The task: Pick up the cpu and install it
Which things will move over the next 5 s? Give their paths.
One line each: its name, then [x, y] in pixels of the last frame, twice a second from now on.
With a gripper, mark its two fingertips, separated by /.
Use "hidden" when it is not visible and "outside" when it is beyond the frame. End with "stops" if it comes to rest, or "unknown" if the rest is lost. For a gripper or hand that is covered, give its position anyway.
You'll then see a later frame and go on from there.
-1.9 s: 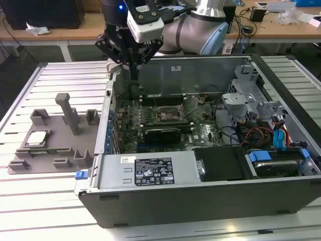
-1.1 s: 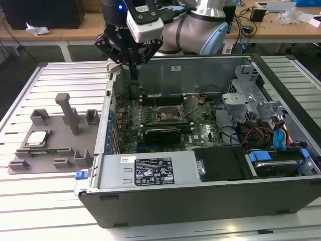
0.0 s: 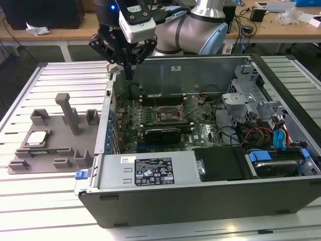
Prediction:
gripper: [131, 78]/[131, 78] [129, 78]/[129, 78] [127, 78]/[126, 78] [125, 78]/[125, 78] [123, 78]/[123, 78] [122, 79]/[121, 79] [120, 79]/[120, 79] [118, 79]/[118, 79] [117, 79]/[116, 79] [114, 79]/[114, 79] [112, 79]/[112, 79]

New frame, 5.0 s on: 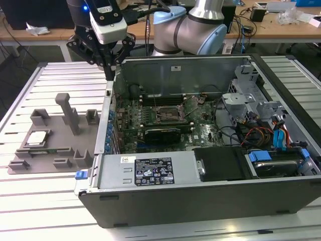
gripper: [112, 79]/[112, 79] [108, 79]/[108, 79] [102, 79]/[102, 79] [98, 79]/[98, 79] [92, 81]/[91, 81] [87, 81]/[86, 81] [82, 82]/[81, 82] [78, 83]/[77, 83] [73, 83]/[73, 83] [69, 84]/[69, 84] [64, 84]/[64, 84]

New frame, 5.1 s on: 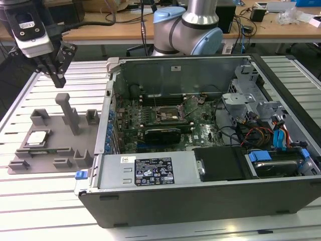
gripper: [63, 85]/[63, 85] [58, 85]/[58, 85] [54, 86]/[54, 86] [49, 87]/[49, 87] [45, 89]/[45, 89] [41, 92]/[41, 92] [39, 97]/[39, 97] [37, 98]/[37, 98] stops

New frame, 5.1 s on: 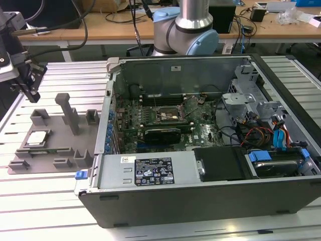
gripper: [36, 99]/[35, 99] [34, 101]/[34, 101] [31, 104]/[31, 104] [31, 107]/[31, 107] [32, 110]/[31, 110] [31, 114]/[31, 114] [30, 117]/[30, 117] [29, 120]/[29, 120] [30, 123]/[30, 123] [31, 127]/[31, 127] [33, 131]/[33, 131]

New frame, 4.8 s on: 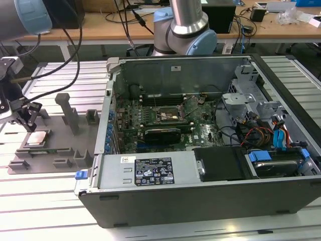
gripper: [32, 129]/[32, 129] [34, 132]/[34, 132] [35, 135]/[35, 135] [35, 135]/[35, 135] [37, 136]/[32, 135] [41, 135]/[28, 135] [43, 136]/[25, 136] [44, 137]/[26, 137] stops

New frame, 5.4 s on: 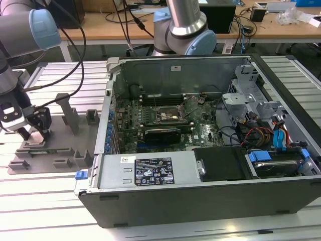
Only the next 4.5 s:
square silver CPU: [37, 138] [37, 138] [37, 138] [37, 138] [37, 138] [37, 138] [35, 135] [31, 131] [25, 124] [20, 118]
gripper: [46, 136]/[28, 137] [46, 136]/[28, 137] [46, 136]/[28, 137] [46, 136]/[28, 137] [46, 136]/[28, 137] [45, 137]/[29, 137] [44, 134]/[27, 135] [41, 130]/[24, 131] [37, 124]/[20, 125] [32, 116]/[14, 117]

